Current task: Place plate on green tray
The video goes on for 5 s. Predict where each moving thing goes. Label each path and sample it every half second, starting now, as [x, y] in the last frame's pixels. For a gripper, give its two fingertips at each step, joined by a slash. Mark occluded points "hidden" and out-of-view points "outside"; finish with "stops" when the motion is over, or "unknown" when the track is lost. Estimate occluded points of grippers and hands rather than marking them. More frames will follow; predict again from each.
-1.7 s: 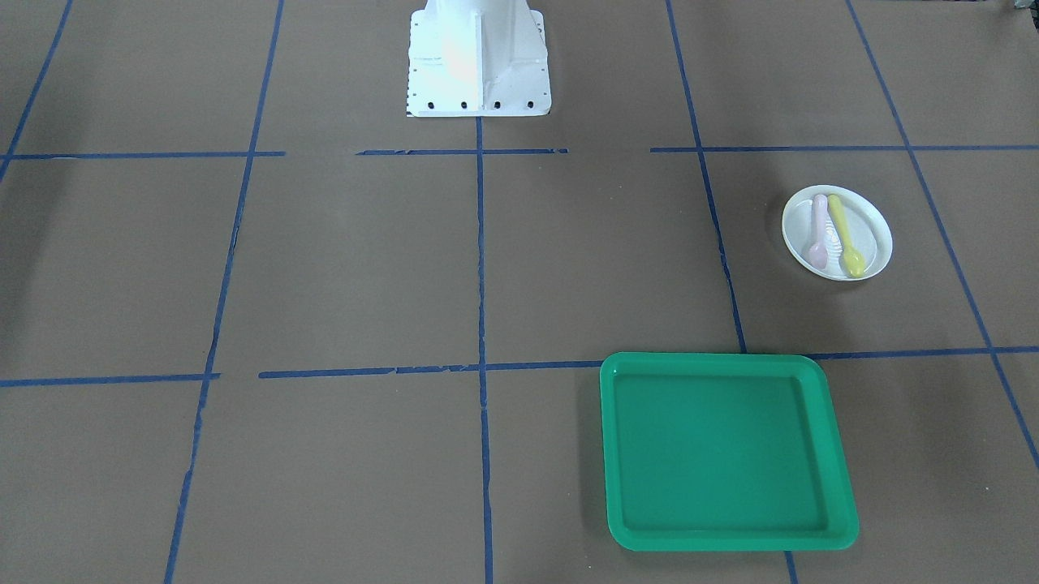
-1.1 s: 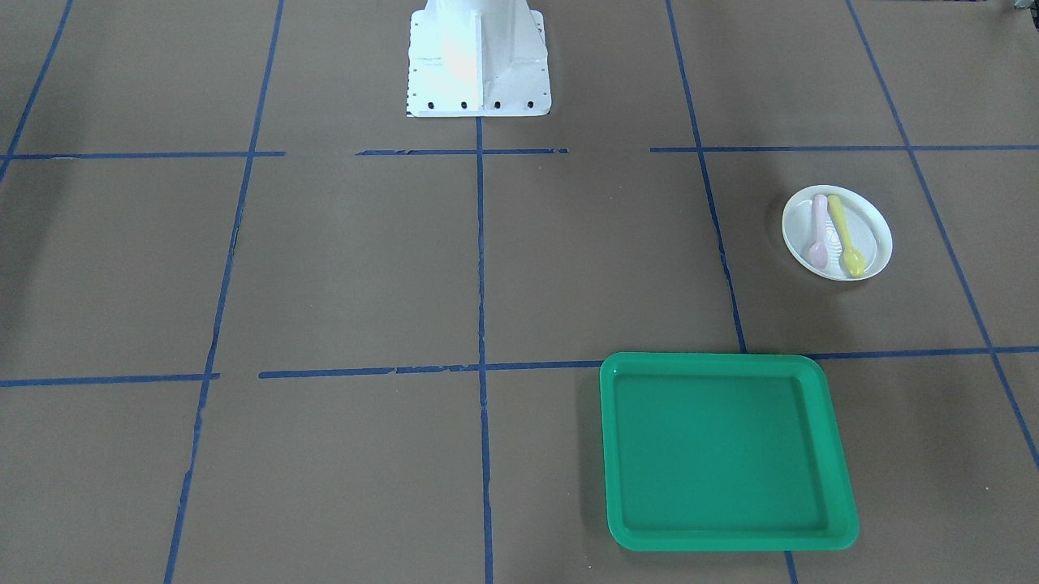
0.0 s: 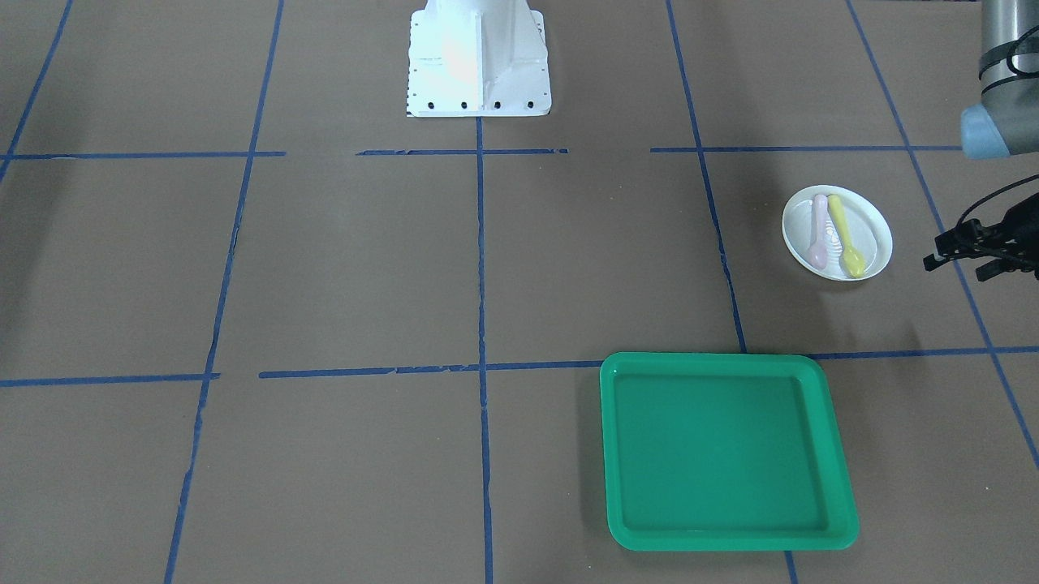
white plate: [836, 232] [836, 232] [836, 232] [832, 233] [825, 242] [823, 259] [821, 275] [806, 326] [793, 386] [785, 437] [763, 439]
pink spoon: [818, 234] [818, 234] [818, 234] [814, 235] [809, 244] [805, 261] [802, 278] [787, 330] [773, 391] [765, 445] [743, 447]
yellow spoon: [846, 237] [846, 237] [846, 237] [840, 238] [832, 247] [830, 263] [829, 278] [814, 329] [801, 388] [793, 439] [770, 440]
robot's left gripper: [975, 275]/[927, 265] [934, 258]/[889, 245] [911, 254]/[870, 241] [883, 251]/[864, 244] [874, 242]/[873, 242] [870, 231]/[869, 231] [880, 260]/[879, 260] [858, 335]/[857, 335] [852, 390]/[851, 390] [847, 436]/[845, 436] [817, 438]/[816, 438]

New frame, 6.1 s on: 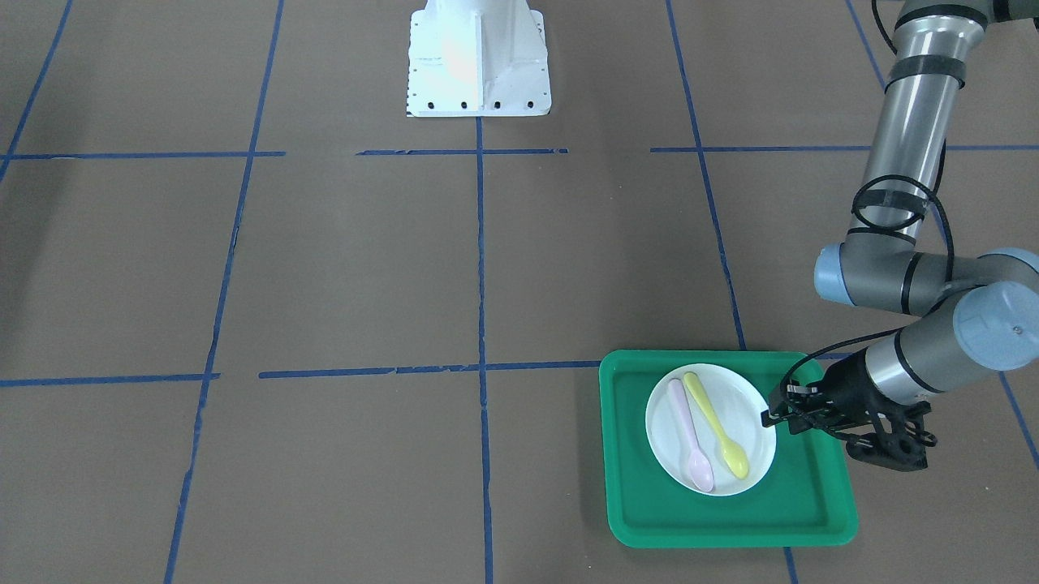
robot's left gripper: [787, 427]/[764, 420] [857, 406]/[807, 394] [976, 347]/[924, 336] outside outside outside outside outside stops

